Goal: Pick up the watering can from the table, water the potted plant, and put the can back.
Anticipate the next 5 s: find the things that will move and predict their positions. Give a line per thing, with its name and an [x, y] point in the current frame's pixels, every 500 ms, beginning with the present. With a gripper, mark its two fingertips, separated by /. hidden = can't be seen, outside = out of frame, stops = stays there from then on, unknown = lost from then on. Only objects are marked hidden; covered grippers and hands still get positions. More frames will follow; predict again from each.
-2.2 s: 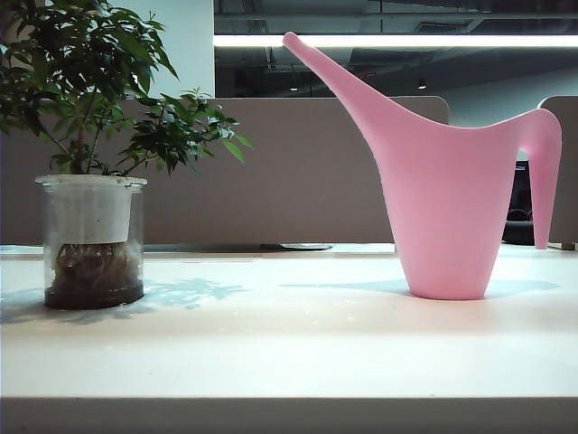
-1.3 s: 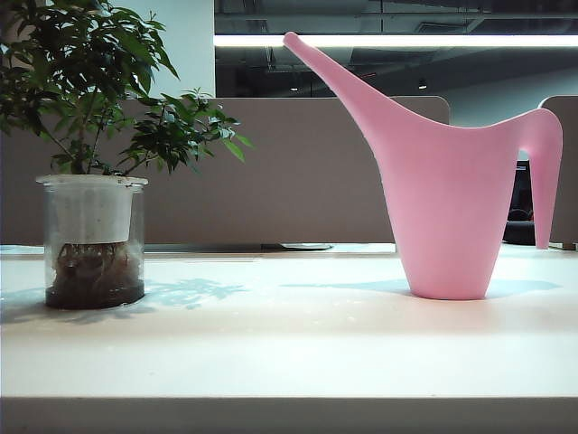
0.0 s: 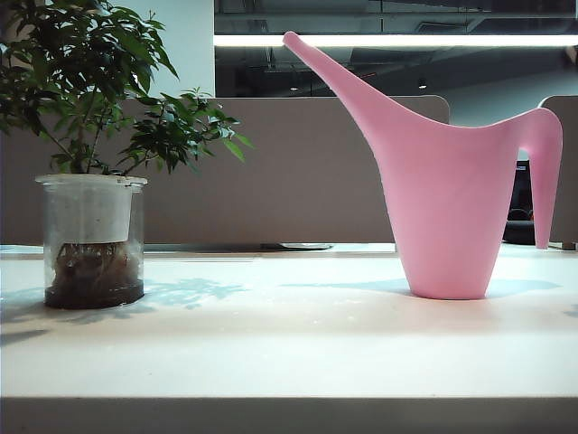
pink watering can: [443, 179] [443, 179] [443, 178] [445, 177] [451, 177] [434, 136] [410, 94] [360, 72] [352, 54] [337, 49] [312, 64]
robot's right gripper: outside [542, 183]/outside [530, 176]/[576, 176] [521, 170]/[565, 168] [532, 169]/[554, 168] [531, 148]/[553, 146] [481, 68]/[501, 61] [426, 4]/outside outside outside outside

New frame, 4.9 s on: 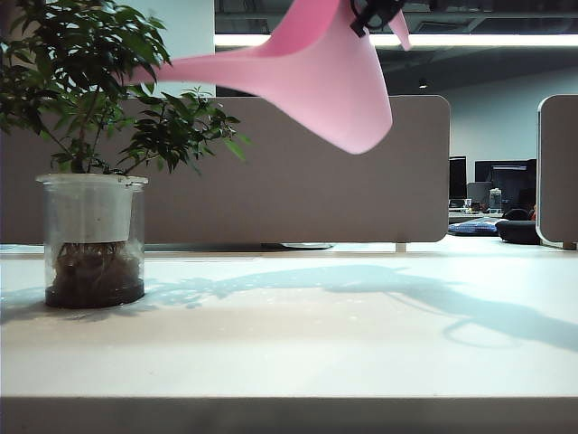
pink watering can: [312, 63] [309, 66] [306, 69] [310, 75] [331, 104] [358, 150] [366, 181] [369, 183] stops
robot's right gripper: outside outside outside outside [402, 61]/[420, 50] [444, 131]/[465, 129] [452, 170]/[474, 169] [465, 161]/[505, 156] [508, 119]/[526, 117] outside outside

